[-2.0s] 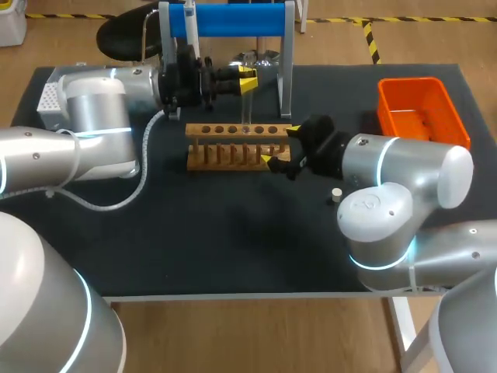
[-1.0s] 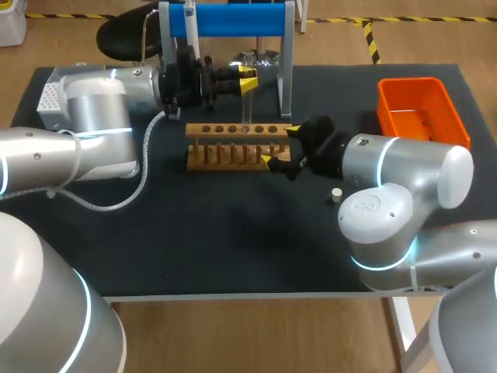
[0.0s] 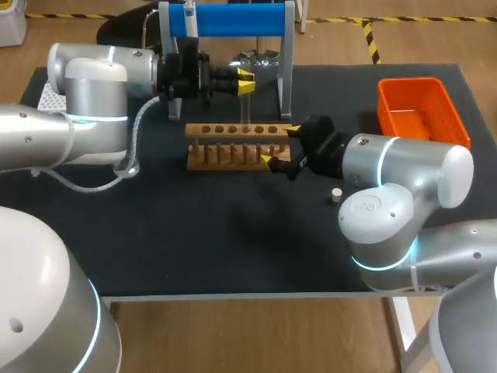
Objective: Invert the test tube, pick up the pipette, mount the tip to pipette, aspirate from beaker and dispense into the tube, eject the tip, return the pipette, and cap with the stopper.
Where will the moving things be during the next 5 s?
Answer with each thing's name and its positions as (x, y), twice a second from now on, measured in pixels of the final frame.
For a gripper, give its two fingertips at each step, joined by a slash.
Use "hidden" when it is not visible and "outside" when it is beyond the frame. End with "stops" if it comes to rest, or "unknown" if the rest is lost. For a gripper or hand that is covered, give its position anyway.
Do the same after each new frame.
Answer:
clear glass test tube: (245, 96) (246, 97) (247, 99) (247, 102) (247, 105) (246, 107) (246, 109) (246, 111) (246, 113) (246, 115) (246, 118)
robot's left gripper: (254, 78)/(255, 83) (254, 79)/(255, 84) (256, 81)/(257, 86) (255, 83)/(257, 88) (256, 86)/(257, 92) (254, 88)/(256, 94) (255, 90)/(256, 96) (254, 92)/(256, 98) (255, 96)/(256, 101) (254, 98)/(256, 103) (254, 100)/(255, 105)

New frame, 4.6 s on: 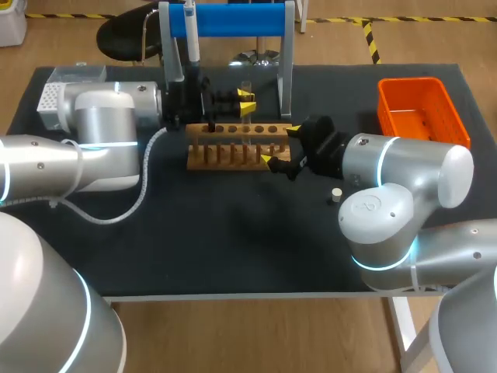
robot's left gripper: (255, 98)/(256, 103) (254, 100)/(255, 106) (253, 93)/(257, 113) (244, 84)/(249, 110) (202, 83)/(212, 108) (185, 82)/(198, 107) (97, 86)/(123, 105) (45, 97)/(79, 110) (45, 101)/(80, 110) (47, 93)/(81, 99) (55, 91)/(89, 97)

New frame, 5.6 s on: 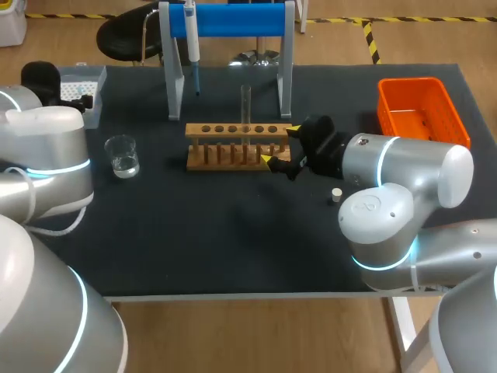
robot's left gripper: (55, 91)/(89, 97) (57, 89)/(90, 95) (58, 85)/(91, 90) (59, 85)/(92, 90) (67, 85)/(87, 88) (71, 85)/(86, 87) (73, 85)/(86, 87) (74, 86)/(86, 88) (75, 86)/(85, 88) (77, 87)/(83, 88) (80, 87)/(82, 88)

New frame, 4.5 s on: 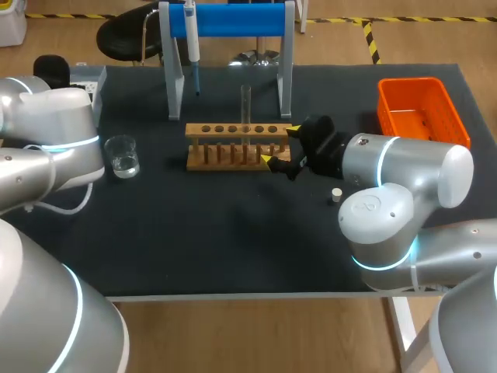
translucent blue pipette tip: hidden hidden hidden hidden hidden hidden hidden hidden hidden (89, 68) (132, 81)
robot's left gripper: (77, 87)/(83, 88) (80, 87)/(82, 88) (80, 85)/(82, 86) (78, 81)/(80, 82) (75, 76)/(78, 77) (74, 71)/(76, 71) (74, 64)/(77, 64) (81, 61)/(83, 62) (94, 56)/(96, 58) (90, 56)/(91, 58) (128, 69)/(129, 71)

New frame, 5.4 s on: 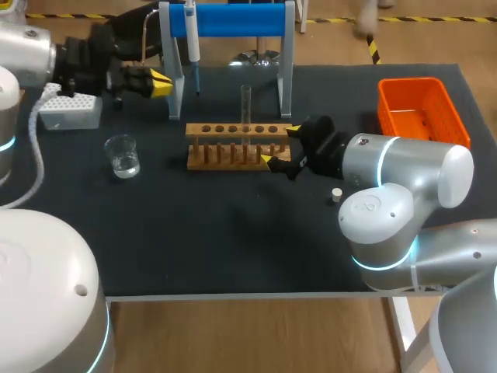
translucent blue pipette tip: (167, 92) (187, 99) (215, 107) (241, 116) stops
robot's left gripper: (171, 84)/(172, 86) (184, 87)/(184, 90) (225, 99)/(225, 101) (247, 108)/(248, 110) stops
robot's right gripper: (262, 157)/(284, 134) (262, 157)/(284, 134) (262, 157)/(284, 134) (262, 157)/(284, 134) (269, 155)/(291, 129) (273, 156)/(287, 125) (272, 155)/(276, 121) (255, 139)/(255, 122) (242, 133)/(242, 119) (235, 127)/(234, 113) (227, 127)/(226, 113)

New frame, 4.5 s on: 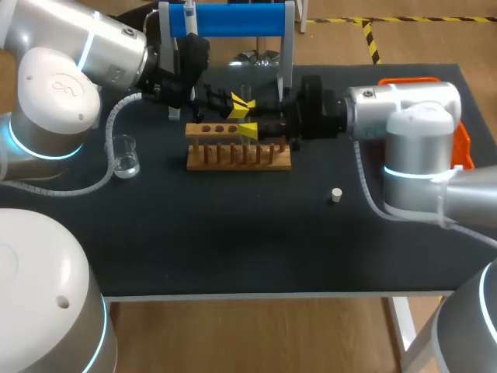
translucent blue pipette tip: (241, 118) (241, 118) (241, 118) (241, 118) (254, 124) (295, 136) (340, 149) (365, 159) (375, 163) stops
robot's left gripper: (247, 109)/(248, 111) (247, 109)/(248, 111) (247, 108)/(248, 111) (247, 107)/(247, 109) (246, 101)/(249, 117) (244, 96)/(250, 124) (244, 96)/(250, 124) (244, 96)/(250, 124) (244, 96)/(250, 124) (217, 77)/(230, 104) (167, 53)/(189, 76)
robot's right gripper: (235, 127)/(234, 113) (227, 127)/(226, 113) (225, 126)/(224, 116) (225, 123)/(224, 122) (231, 122)/(231, 120) (276, 137)/(276, 135) (333, 153)/(332, 151) (357, 163)/(356, 161) stops

